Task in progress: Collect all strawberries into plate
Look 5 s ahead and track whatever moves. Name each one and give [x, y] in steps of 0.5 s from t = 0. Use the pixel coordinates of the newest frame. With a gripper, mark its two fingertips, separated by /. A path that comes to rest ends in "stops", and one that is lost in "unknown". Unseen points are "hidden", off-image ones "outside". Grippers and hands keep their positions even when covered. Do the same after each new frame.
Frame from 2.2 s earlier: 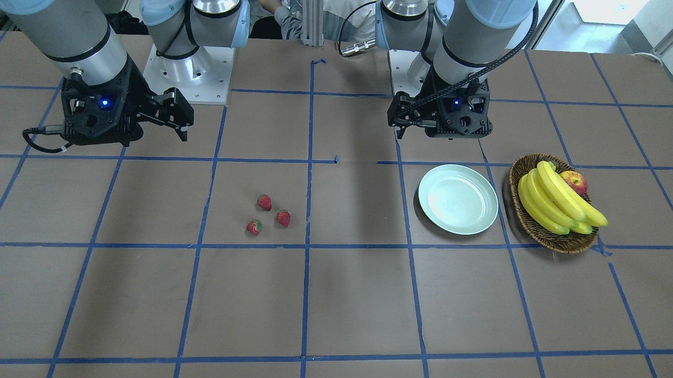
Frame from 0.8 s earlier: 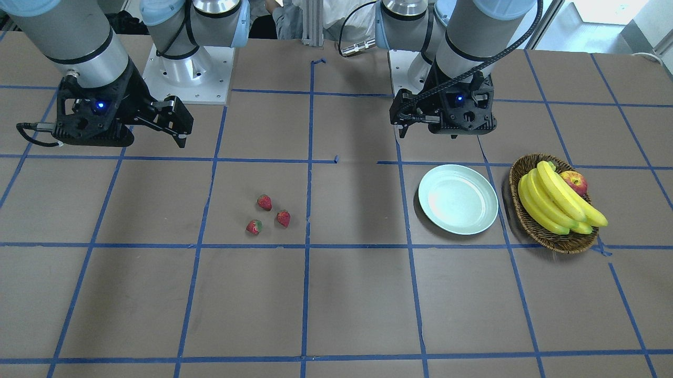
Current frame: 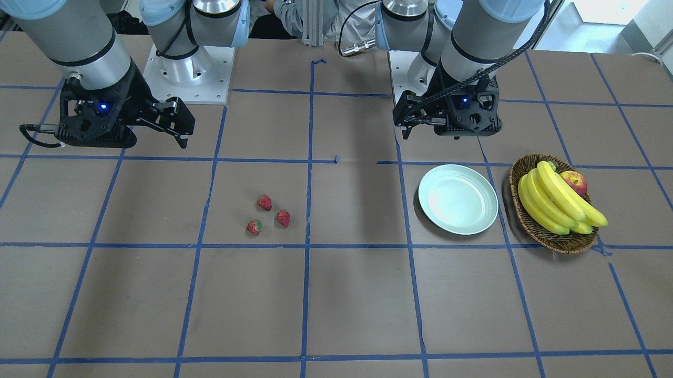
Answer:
robot's right gripper: [184, 143]/[131, 141] [185, 149]/[134, 147] [195, 154]/[146, 152] [206, 170]/[159, 168] [230, 201]/[189, 193] [245, 225]/[210, 209] [258, 241]/[227, 222] [265, 243]/[236, 223] [267, 243]/[239, 223] [267, 241]/[240, 222] [262, 236]/[250, 228]

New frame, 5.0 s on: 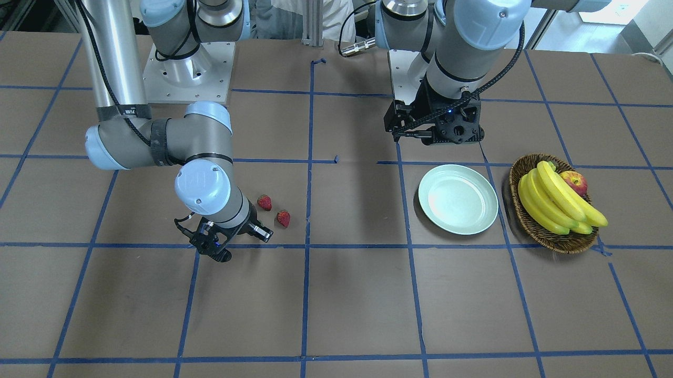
robot's left gripper: [441, 136]/[398, 138] [446, 135]/[401, 137] [462, 133]/[416, 134] [481, 132]/[435, 134] stops
robot's right gripper: [262, 236]/[249, 228] [255, 234]/[244, 228] [286, 223]/[273, 218] [327, 210]/[315, 207] [336, 212]/[323, 209] [338, 213]/[320, 209] [338, 200]/[301, 193] [290, 190]/[251, 194] [275, 182]/[240, 195] [277, 190]/[244, 205] [279, 195]/[250, 208]

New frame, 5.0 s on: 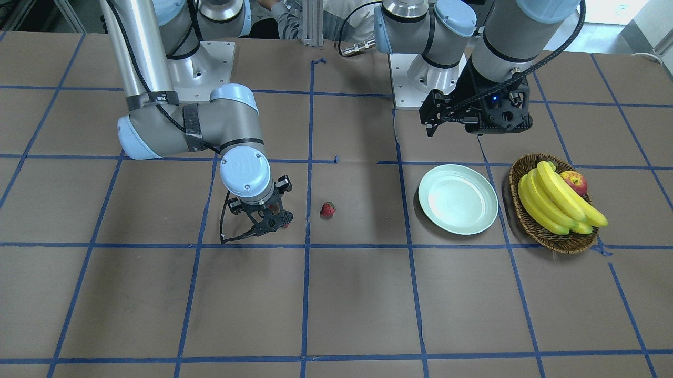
red strawberry: hidden hidden hidden hidden hidden hidden [344, 201] hidden hidden [371, 211] [371, 211]
robot's left gripper: [476, 132]/[431, 133] [476, 132]/[431, 134] [476, 132]/[430, 134] [475, 132]/[430, 134] [483, 131]/[437, 133] [498, 128]/[450, 132] stops
robot's right gripper: [279, 195]/[250, 208] [275, 197]/[256, 206] [269, 200]/[257, 205] [271, 189]/[258, 193] [311, 194]/[298, 197] [343, 195]/[331, 198] [355, 198]/[342, 201] [361, 197]/[345, 201] [367, 192]/[336, 200] [324, 192]/[284, 199] [282, 198]/[242, 200]

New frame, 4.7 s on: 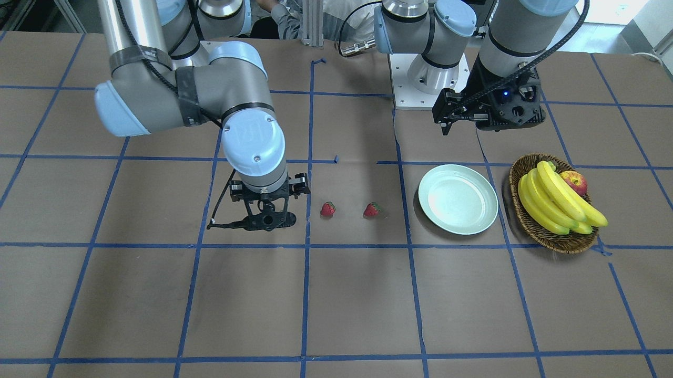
robot's right gripper: [298, 195]/[257, 199] [283, 202]/[244, 205] [292, 206]/[256, 214] [292, 212]/[259, 219] [293, 212]/[260, 219] [293, 211]/[261, 219] [294, 212]/[263, 219] [292, 213]/[267, 219] [292, 215]/[272, 220] [283, 219]/[271, 222] [295, 216]/[281, 218]

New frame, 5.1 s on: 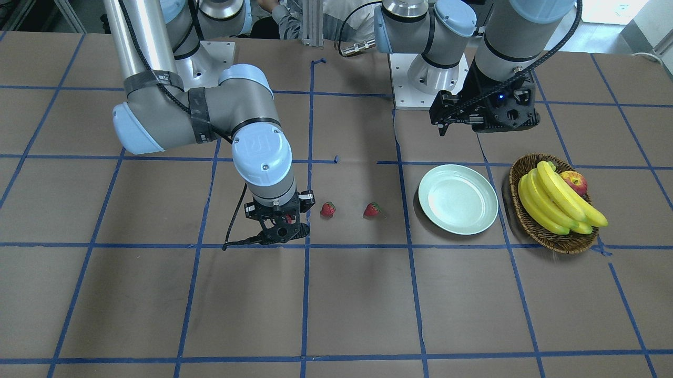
red strawberry: [287, 217] [311, 216] [336, 215] [354, 214] stops
robot's left gripper: [492, 128]/[445, 132] [497, 127]/[450, 131] [498, 126]/[451, 130] [498, 125]/[451, 130] [498, 125]/[451, 130] [497, 126]/[450, 130] [496, 126]/[449, 130] [492, 128]/[446, 132] [478, 132]/[433, 138] [445, 144]/[399, 146] [421, 182]/[379, 181]
robot's right gripper: [305, 212]/[291, 215] [337, 209]/[323, 211] [354, 209]/[341, 212] [359, 210]/[347, 212] [361, 208]/[345, 211] [368, 202]/[333, 209] [327, 187]/[285, 191] [245, 169]/[195, 169] [186, 148]/[130, 146] [192, 130]/[137, 128] [206, 128]/[154, 126]

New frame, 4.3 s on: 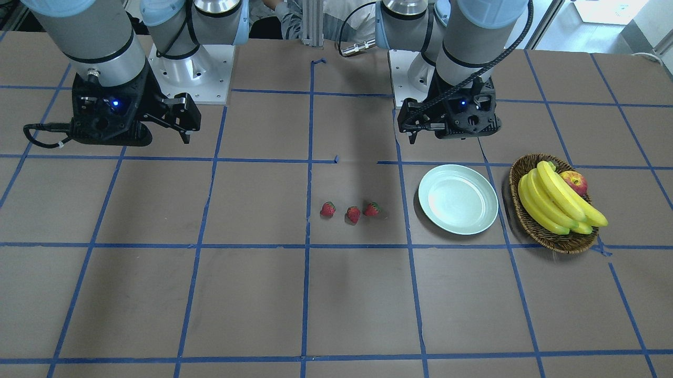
robot's left gripper: [460, 136]/[414, 140] [430, 163]/[386, 165] [413, 199]/[373, 190] [401, 208]/[368, 189] [388, 212]/[359, 189] [386, 217]/[359, 194] [383, 217]/[360, 197] [379, 214]/[364, 201] [384, 214]/[375, 207] [433, 212]/[422, 205] [496, 209]/[484, 202]
robot's right gripper: [187, 138]/[131, 136] [201, 126]/[148, 124] [208, 131]/[157, 129] [211, 137]/[161, 134] [213, 143]/[165, 140] [217, 152]/[171, 150] [218, 155]/[173, 153] stops

